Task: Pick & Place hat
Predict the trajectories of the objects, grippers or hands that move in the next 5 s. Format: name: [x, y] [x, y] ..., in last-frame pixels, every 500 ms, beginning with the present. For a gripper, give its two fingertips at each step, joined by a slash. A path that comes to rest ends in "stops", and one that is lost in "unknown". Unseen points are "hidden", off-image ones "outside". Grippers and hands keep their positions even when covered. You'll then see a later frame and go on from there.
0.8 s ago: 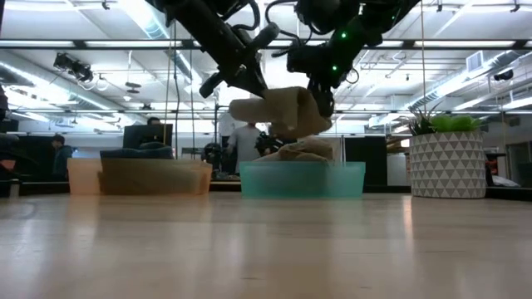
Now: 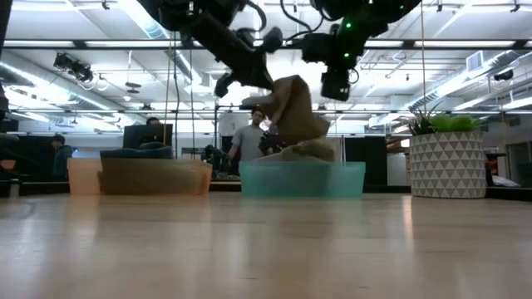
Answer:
tan fabric hat: [293, 110] [286, 106] [298, 153] [302, 151] [301, 152] [301, 155] [300, 163] [301, 158] stops
robot's left gripper: [274, 89]/[274, 89] [275, 86]/[275, 86] [296, 144]/[297, 144] [288, 154]/[294, 150] [278, 104]/[282, 101] [261, 133]/[265, 132] [259, 170]/[262, 169] [243, 106]/[243, 105] [192, 59]/[192, 59] [168, 75]/[168, 75] [152, 58]/[152, 58]
robot's right gripper: [325, 91]/[327, 78] [353, 72]/[356, 67] [346, 86]/[348, 84] [322, 119]/[322, 119] [310, 122]/[310, 122] [304, 156]/[304, 156] [318, 183]/[318, 183] [336, 107]/[336, 107] [373, 58]/[372, 59] [397, 65]/[397, 65] [414, 49]/[414, 49]

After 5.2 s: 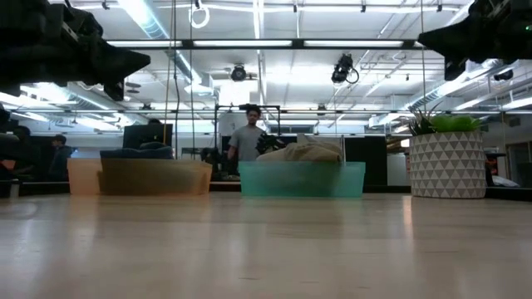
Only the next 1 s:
robot's left gripper: [150, 61]/[150, 61] [149, 62]/[149, 62] [149, 88]/[148, 87]
robot's right gripper: [417, 40]/[417, 40] [406, 74]/[405, 74] [408, 80]/[408, 80]

